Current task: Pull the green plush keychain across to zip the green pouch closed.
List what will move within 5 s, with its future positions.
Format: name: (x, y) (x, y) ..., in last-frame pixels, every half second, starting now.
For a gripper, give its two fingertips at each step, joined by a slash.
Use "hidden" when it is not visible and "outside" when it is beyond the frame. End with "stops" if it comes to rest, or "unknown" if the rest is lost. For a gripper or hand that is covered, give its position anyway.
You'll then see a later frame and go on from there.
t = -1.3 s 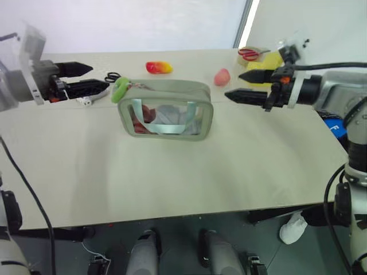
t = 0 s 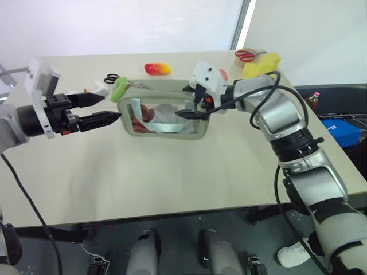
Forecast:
green pouch with clear window: (165, 110) (164, 110) (160, 111) (154, 114) (156, 116) (156, 116) (156, 117) (156, 118) (155, 118) (153, 118) (151, 118)
green plush keychain: (120, 89) (119, 91) (114, 93) (108, 96) (109, 100) (109, 100) (108, 101) (110, 101) (122, 91) (142, 98) (142, 98)
left gripper: (106, 97)/(122, 115) (106, 94)/(122, 110) (106, 92)/(123, 107) (107, 90)/(124, 107) (108, 89)/(124, 107) (87, 85)/(105, 102) (91, 90)/(108, 105) (105, 94)/(114, 102) (119, 83)/(124, 87) (140, 91)/(144, 95) (116, 90)/(127, 105)
right gripper: (182, 89)/(175, 113) (180, 95)/(177, 106) (176, 98)/(174, 104) (171, 101)/(169, 106) (173, 101)/(171, 113) (184, 98)/(181, 122) (189, 105)/(187, 119) (188, 110)/(186, 116) (187, 110)/(185, 115) (185, 109)/(183, 115) (183, 110)/(181, 115)

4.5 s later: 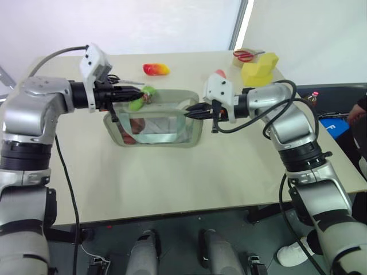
green plush keychain: (142, 98) (142, 98) (142, 98) (143, 98) (146, 98) (147, 99) (152, 88) (196, 80) (210, 102) (207, 127) (204, 135)
left gripper: (140, 91)/(144, 95) (116, 90)/(127, 105) (105, 97)/(118, 112) (110, 108)/(119, 115) (111, 110)/(120, 115) (112, 110)/(121, 116) (113, 110)/(122, 115) (114, 109)/(123, 115) (115, 110)/(124, 116) (115, 113)/(124, 118) (110, 105)/(123, 122)
right gripper: (185, 109)/(183, 115) (183, 110)/(181, 115) (181, 110)/(179, 116) (182, 108)/(180, 116) (170, 98)/(168, 116) (143, 86)/(142, 117) (153, 81)/(150, 97) (198, 77)/(194, 84) (211, 100)/(208, 105) (208, 124)/(204, 129) (216, 108)/(207, 126)

